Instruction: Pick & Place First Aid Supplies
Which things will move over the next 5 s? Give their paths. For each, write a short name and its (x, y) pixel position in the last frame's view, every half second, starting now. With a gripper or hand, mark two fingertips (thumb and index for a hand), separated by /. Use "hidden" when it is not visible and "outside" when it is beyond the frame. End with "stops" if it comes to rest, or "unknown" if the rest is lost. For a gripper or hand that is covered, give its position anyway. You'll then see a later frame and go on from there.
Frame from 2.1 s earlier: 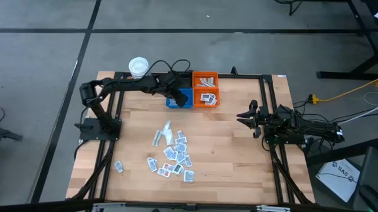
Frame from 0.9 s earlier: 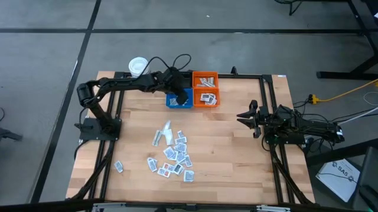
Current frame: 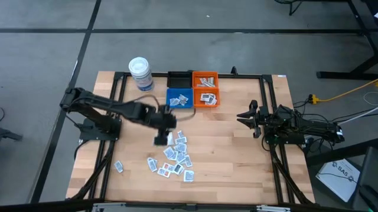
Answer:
robot's left gripper: (172, 126)/(172, 132) (153, 154)/(152, 161) (139, 170)/(138, 176) (125, 169)/(124, 175) (119, 164)/(118, 173) (120, 163)/(119, 174) (124, 165)/(124, 169) (136, 170)/(136, 170) (150, 163)/(150, 163) (172, 145)/(172, 145) (181, 114)/(181, 114)

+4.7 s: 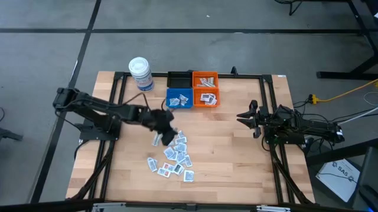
robot's left gripper: (178, 133)/(178, 133) (180, 105)/(180, 105) (182, 98)/(182, 98) (184, 93)/(186, 97) (185, 101)/(187, 106) (181, 118)/(181, 124) (177, 133)/(175, 139) (166, 150)/(162, 155) (170, 143)/(167, 148) (172, 141)/(170, 145) (170, 143)/(170, 143)

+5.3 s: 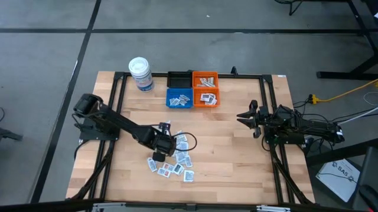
robot's left gripper: (169, 142)/(169, 142) (174, 141)/(174, 141) (185, 131)/(185, 131) (187, 127)/(187, 127) (186, 128)/(186, 128) (186, 125)/(186, 130) (186, 128)/(184, 134) (189, 127)/(187, 133) (193, 128)/(191, 134) (192, 124)/(191, 129) (190, 129)/(190, 130)

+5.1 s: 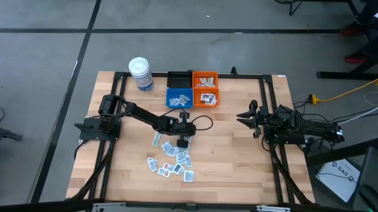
robot's left gripper: (190, 130)/(190, 130) (195, 131)/(195, 131) (205, 123)/(205, 123) (207, 99)/(207, 99) (209, 75)/(209, 75) (213, 73)/(213, 73) (211, 70)/(211, 73) (208, 65)/(209, 70) (205, 75)/(205, 79) (206, 95)/(206, 99) (196, 126)/(195, 129)

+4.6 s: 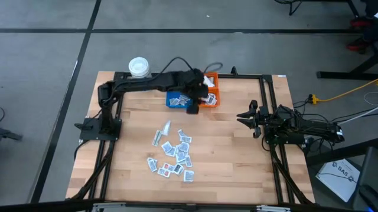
narrow printed wrapped bandage: (157, 138) (157, 138) hidden (157, 138) (157, 138) (158, 138) (160, 139) (163, 140) (168, 138) (178, 129) (187, 120)
robot's left gripper: (207, 99)/(206, 102) (192, 128)/(190, 132) (167, 140)/(166, 143) (152, 145)/(151, 148) (156, 142)/(153, 149) (156, 142)/(154, 148) (156, 145)/(156, 145) (159, 149)/(159, 149) (167, 144)/(167, 144) (174, 137)/(174, 137) (186, 124)/(186, 124)

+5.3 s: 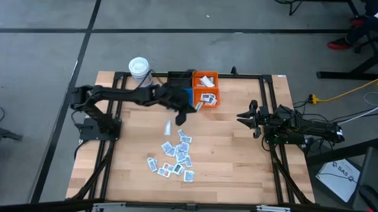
narrow printed wrapped bandage: (198, 108) (211, 86) (205, 79) hidden hidden hidden hidden hidden (198, 84) stops
hand on the left: outside outside (184, 209)/(187, 204) (181, 204)/(180, 196) outside outside outside outside outside outside outside
robot's left gripper: (197, 111)/(197, 111) (212, 90)/(212, 90) (206, 82)/(206, 82) (201, 79)/(202, 81) (203, 78)/(205, 82) (202, 82)/(204, 86) (200, 93)/(201, 98) (198, 106)/(198, 110) (196, 134)/(194, 138) (172, 160)/(170, 164) (151, 166)/(150, 170)

